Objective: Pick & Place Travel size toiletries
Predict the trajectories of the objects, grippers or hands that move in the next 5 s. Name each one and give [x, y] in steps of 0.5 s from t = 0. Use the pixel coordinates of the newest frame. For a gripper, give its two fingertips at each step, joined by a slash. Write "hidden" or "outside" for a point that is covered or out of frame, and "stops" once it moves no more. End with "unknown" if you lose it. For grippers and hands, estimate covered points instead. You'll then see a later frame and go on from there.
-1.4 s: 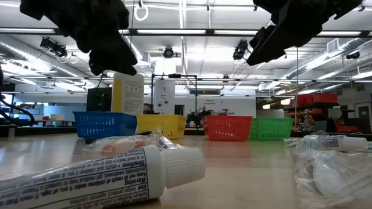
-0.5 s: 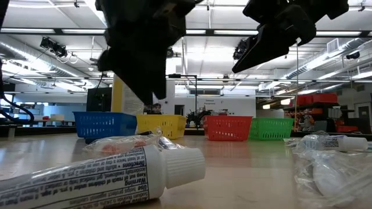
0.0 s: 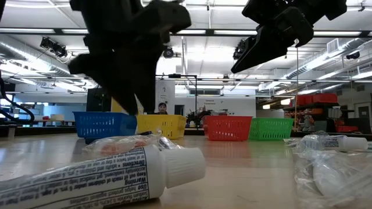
red toothbrush in clear wrapper: [123, 145] [117, 144] [111, 143] [105, 142] [111, 123] [117, 104] [119, 99] [117, 117] [110, 121] stops
robot's left gripper: [136, 117]/[153, 114] [120, 144]/[136, 146] [119, 153]/[131, 155] [117, 149]/[121, 150] [99, 99]/[102, 99] [115, 75]/[117, 76] [127, 113]/[128, 113] [119, 117]/[120, 118] [109, 121]/[114, 123] [101, 80]/[106, 86] [112, 49]/[117, 49]
robot's right gripper: [237, 70]/[233, 71] [237, 69]/[232, 71] [236, 69]/[232, 71] [236, 69]/[232, 71] [234, 67]/[230, 68] [232, 64]/[229, 66] [232, 64]/[229, 66] [232, 63]/[228, 65] [229, 60]/[226, 62] [234, 54]/[231, 62] [235, 52]/[231, 59]

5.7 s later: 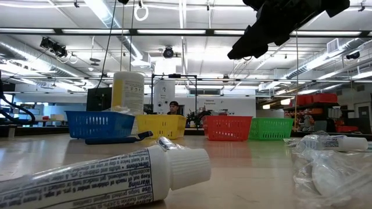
white toothpaste tube: [98, 181] [98, 181] [98, 181] [99, 182] [101, 182] [101, 182] [101, 182] [100, 182] [94, 182] [89, 182] [96, 172]
robot's left gripper: outside [173, 18]/outside [184, 29]/outside [157, 27]/outside [146, 92]/[133, 57] [155, 117]/[148, 99] [149, 123]/[139, 106] [149, 124]/[138, 111] [143, 172]/[118, 190] [158, 137]/[126, 157] [112, 108]/[44, 105]
robot's right gripper: [234, 50]/[229, 56] [231, 46]/[227, 53] [232, 53]/[228, 60] [241, 71]/[238, 77] [244, 65]/[240, 73] [242, 62]/[238, 70] stops

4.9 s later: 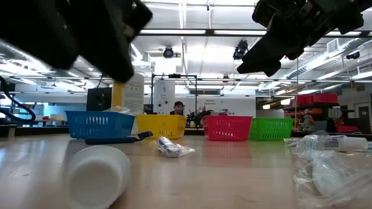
white toothpaste tube: [96, 172] [96, 172] [82, 174] [64, 173] [67, 171] [115, 144] [137, 127] [150, 114] [158, 114] hidden hidden
robot's left gripper: [120, 81]/[56, 67] [123, 109]/[38, 108] [165, 132]/[44, 151] [140, 199]/outside [150, 192]/[127, 206] [172, 158]/[171, 164] [177, 79]/[183, 79] [173, 89]/[179, 91] [164, 112]/[170, 114] [162, 116]/[171, 118] [181, 88]/[189, 89]
robot's right gripper: [243, 62]/[239, 71] [243, 62]/[239, 71] [243, 62]/[239, 70] [243, 62]/[239, 71] [243, 62]/[239, 71] [243, 62]/[239, 71] [243, 62]/[239, 71] [244, 63]/[240, 72] [243, 62]/[239, 72] [241, 59]/[238, 69] [253, 67]/[247, 76]

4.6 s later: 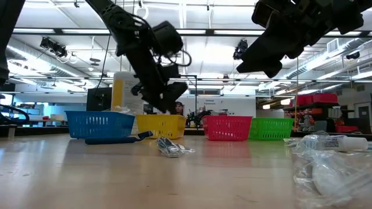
robot's left gripper: [166, 112]/[175, 114] [184, 82]/[192, 82] [196, 48]/[201, 41] [191, 52]/[190, 38] [187, 56]/[182, 42] [13, 53]/outside outside outside outside outside [120, 85]/[115, 84]
robot's right gripper: [242, 60]/[238, 70] [254, 67]/[247, 76] [260, 73]/[252, 84] [254, 75]/[248, 85] [255, 77]/[249, 87] [259, 76]/[252, 87] [257, 78]/[250, 87] [249, 82]/[245, 90] [251, 82]/[246, 91] [251, 82]/[245, 90] [249, 79]/[243, 87]

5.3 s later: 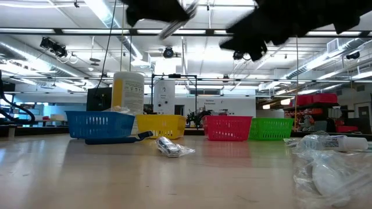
silver nail clipper in clear wrapper: [180, 20] hidden hidden hidden hidden [223, 34] [229, 87] hidden hidden hidden hidden
robot's left gripper: [185, 21]/[188, 17] outside outside outside [211, 13]/[216, 6] [195, 33]/[203, 30] [192, 39]/[199, 36] [193, 39]/[200, 36] [191, 41]/[198, 39] [187, 53]/[193, 48] [126, 117]/[132, 114]
robot's right gripper: [226, 33]/[221, 46] [203, 9]/[203, 25] [200, 5]/[200, 16] [200, 9]/[199, 14] [200, 14]/[200, 18] [216, 40]/[217, 43] [227, 103]/[229, 105] [229, 119]/[232, 120] [226, 103]/[230, 106] [233, 79]/[234, 85] [235, 76]/[235, 82]

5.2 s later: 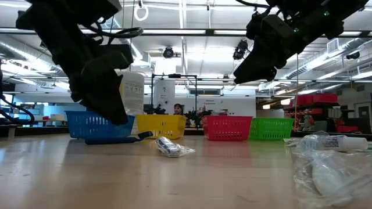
blue disposable razor: [119, 139] [119, 139] [119, 139] [119, 139] [119, 139] [124, 139] [140, 103] [160, 57] [179, 12] stops
robot's left gripper: [121, 124]/[126, 123] [128, 129]/[134, 128] [115, 117]/[118, 116] [107, 117]/[113, 118] [99, 142]/[106, 145] [104, 147]/[105, 148] [157, 107]/[159, 107] [217, 29]/[219, 27] [232, 1]/outside [231, 5]/[232, 2] [230, 4]/[233, 0]
robot's right gripper: [235, 76]/[235, 82] [235, 75]/[235, 82] [234, 74]/[234, 81] [234, 74]/[235, 81] [232, 78]/[233, 85] [232, 78]/[233, 85] [234, 66]/[233, 75] [251, 34]/[249, 41] outside/[229, 5] outside outside

